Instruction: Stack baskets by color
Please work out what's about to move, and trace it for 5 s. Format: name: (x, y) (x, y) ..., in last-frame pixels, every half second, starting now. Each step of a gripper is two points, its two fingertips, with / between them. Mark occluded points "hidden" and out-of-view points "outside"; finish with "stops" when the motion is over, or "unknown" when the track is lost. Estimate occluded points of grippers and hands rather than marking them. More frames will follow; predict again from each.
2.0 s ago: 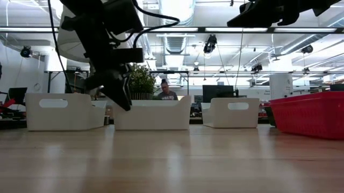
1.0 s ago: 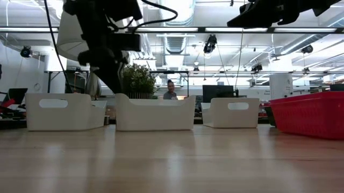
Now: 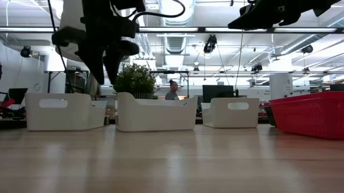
white plastic basket with handles: (156, 114) (156, 114) (156, 101) (185, 67) (187, 42) (147, 35) (82, 31) (75, 52) (68, 73) (62, 86) (62, 94)
robot's left gripper: (113, 84)/(104, 85) (129, 99)/(119, 103) (156, 79)/(155, 79) (168, 41)/(168, 41) (174, 11)/(174, 11) outside outside (77, 38)/(77, 38) (73, 59)/(73, 59) (69, 67)/(69, 67) (71, 67)/(68, 67)

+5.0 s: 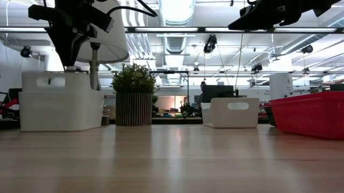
white plastic basket with handles: (62, 94) (61, 102) (61, 102) (60, 102) (57, 103) stops
robot's left gripper: (71, 67)/(68, 67) (108, 60)/(106, 59) (107, 72)/(106, 72) (99, 75)/(99, 75) (78, 85)/(78, 85) (127, 40)/(127, 39) (150, 20)/(150, 20) (150, 22)/(150, 22) (150, 22)/(150, 22) (151, 19)/(151, 19) (151, 18)/(151, 18)
robot's right gripper: (224, 34)/(224, 34) (222, 39)/(222, 39) (221, 42)/(221, 42) (221, 42)/(221, 42) (224, 48)/(224, 48) (225, 54)/(225, 54) (234, 77)/(234, 77) (246, 81)/(246, 81) (231, 81)/(229, 82) (215, 90)/(214, 89) (217, 85)/(221, 86)

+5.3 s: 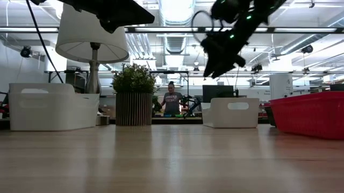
white plastic basket with handles: (231, 113) (231, 113) (231, 113) (219, 113) (209, 86) (194, 64) (185, 87) (177, 110) stops
robot's left gripper: (151, 19)/(151, 19) (150, 21)/(150, 21) (145, 18)/(146, 18) (145, 20)/(145, 20) (145, 20)/(145, 20) (150, 13)/(147, 7) (162, 43)/(158, 38) (167, 51)/(164, 47) (169, 51)/(167, 47) (173, 56)/(172, 53) (188, 84)/(189, 83)
robot's right gripper: (201, 81)/(208, 82) (202, 108)/(210, 106) (199, 119)/(206, 117) (201, 119)/(201, 119) (212, 87)/(212, 87) (225, 80)/(225, 80) (213, 120)/(213, 120) (209, 123)/(208, 123) (213, 116)/(201, 113) (230, 88)/(219, 87) (251, 80)/(242, 78)

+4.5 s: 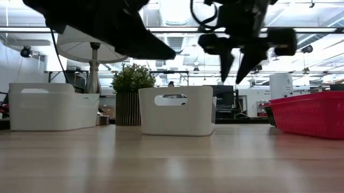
white plastic basket with handles: (177, 110) (177, 110) (175, 110) (173, 111) (174, 111) (174, 111) (174, 111) (174, 111) (174, 111) (171, 88) (141, 54)
robot's left gripper: (173, 56)/(172, 53) (188, 84)/(189, 83) (190, 90)/(190, 89) (191, 62)/(191, 62) (139, 9)/(139, 9) (128, 11)/(128, 11) (179, 75)/(179, 74) (189, 91)/(191, 91) (194, 97)/(194, 97) (193, 75)/(193, 75) (159, 30)/(159, 30)
robot's right gripper: (230, 88)/(219, 87) (251, 80)/(242, 78) (249, 73)/(241, 71) (241, 69)/(237, 68) (233, 63)/(233, 63) (235, 66)/(235, 66) (245, 78)/(245, 78) (248, 73)/(248, 73) (249, 73)/(249, 73) (249, 73)/(249, 73) (246, 71)/(246, 71)

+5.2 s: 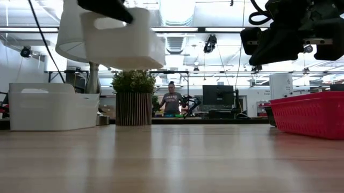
white plastic basket with handles: (123, 41) (91, 44) (70, 49) (60, 63) (56, 70) (55, 82) (54, 93) stops
robot's left gripper: (134, 20)/(134, 20) (85, 15)/(85, 15) (66, 33)/(66, 33) (58, 51)/(58, 51) (56, 58)/(56, 58) (58, 61)/(57, 61) (65, 53)/(59, 53) (87, 49)/(86, 49) (114, 23)/(114, 23) outside outside
robot's right gripper: (245, 69)/(245, 69) (244, 68)/(244, 68) (244, 68)/(244, 68) (244, 68)/(244, 68) (244, 68)/(244, 68) (244, 68)/(244, 68) (244, 68)/(244, 68) (243, 69)/(243, 69) (236, 63)/(236, 63) (243, 66)/(243, 66) (239, 63)/(239, 63)

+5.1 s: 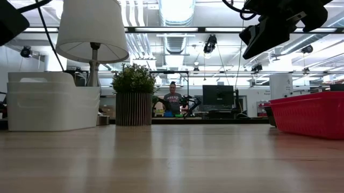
dark perforated basket: hidden hidden hidden hidden hidden hidden hidden hidden hidden (189, 8) (195, 39)
robot's left gripper: outside outside outside outside outside outside outside outside outside (162, 6)/(148, 7) (132, 40)/(123, 38)
robot's right gripper: (240, 63)/(239, 63) (240, 63)/(240, 63) (240, 63)/(240, 63) (244, 56)/(243, 56) outside/(231, 7) outside outside outside outside outside outside

